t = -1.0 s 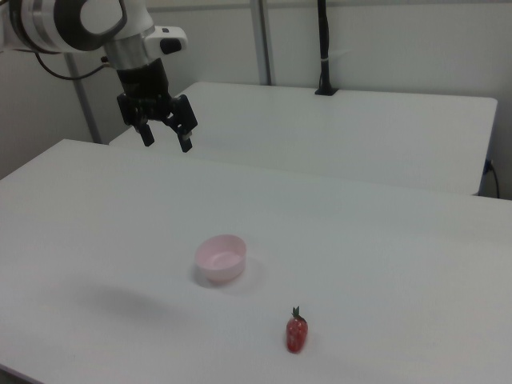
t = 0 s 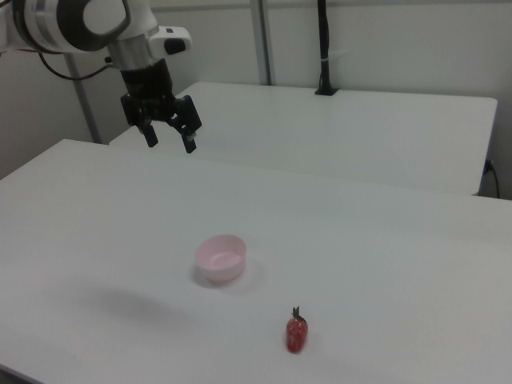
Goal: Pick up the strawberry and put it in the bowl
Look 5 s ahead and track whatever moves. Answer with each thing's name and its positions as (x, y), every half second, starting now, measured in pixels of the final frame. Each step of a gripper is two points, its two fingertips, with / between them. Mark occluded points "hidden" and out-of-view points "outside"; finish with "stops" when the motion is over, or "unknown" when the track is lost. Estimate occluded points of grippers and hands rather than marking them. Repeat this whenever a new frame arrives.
red strawberry: (297, 332) (297, 332) (297, 332) (296, 332) (294, 332) (283, 315) (261, 268) (245, 248) (236, 251) (227, 255) (225, 256)
gripper: (190, 151)/(155, 146) (244, 189)/(199, 192) (292, 280)/(247, 278) (304, 320)/(264, 316) (309, 339)/(275, 335) (305, 338)/(283, 335) (284, 286)/(263, 283) (237, 247)/(219, 244) (231, 254)/(212, 249) (236, 223)/(205, 214) (197, 164)/(165, 154)

